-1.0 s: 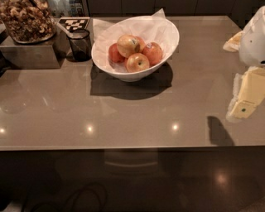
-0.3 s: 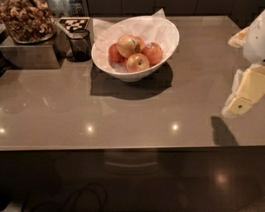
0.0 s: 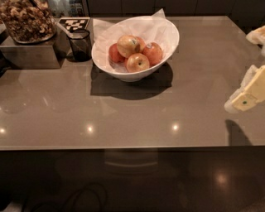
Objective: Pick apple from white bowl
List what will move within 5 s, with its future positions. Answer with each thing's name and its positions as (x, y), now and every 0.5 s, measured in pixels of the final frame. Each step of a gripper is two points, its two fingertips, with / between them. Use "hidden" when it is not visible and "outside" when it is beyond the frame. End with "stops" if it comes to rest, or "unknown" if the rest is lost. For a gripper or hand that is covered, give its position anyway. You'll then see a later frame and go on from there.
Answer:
robot gripper: (228, 108)/(248, 38) (218, 77)/(256, 13) (205, 65)/(246, 5) (191, 62)/(226, 7) (172, 60)/(199, 9) (166, 56)/(193, 9) (150, 48)/(176, 7) (145, 45)/(165, 12) (140, 43)/(154, 17) (136, 44)/(151, 17) (131, 45)/(148, 18)

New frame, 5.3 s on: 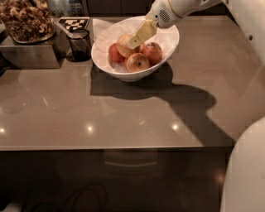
yellow-red apple: (128, 46) (128, 46) (128, 46) (128, 46) (128, 46) (128, 46) (130, 44) (131, 43) (130, 44) (139, 37) (152, 30)
robot gripper: (129, 45)/(146, 19) (126, 45)/(144, 21) (125, 48)/(143, 24) (124, 51)/(142, 28) (122, 54)/(139, 31) (120, 55)/(137, 33) (121, 54)/(136, 35) (122, 52)/(136, 37) (122, 53)/(135, 38) (130, 47)/(144, 30) (142, 40)/(157, 21)

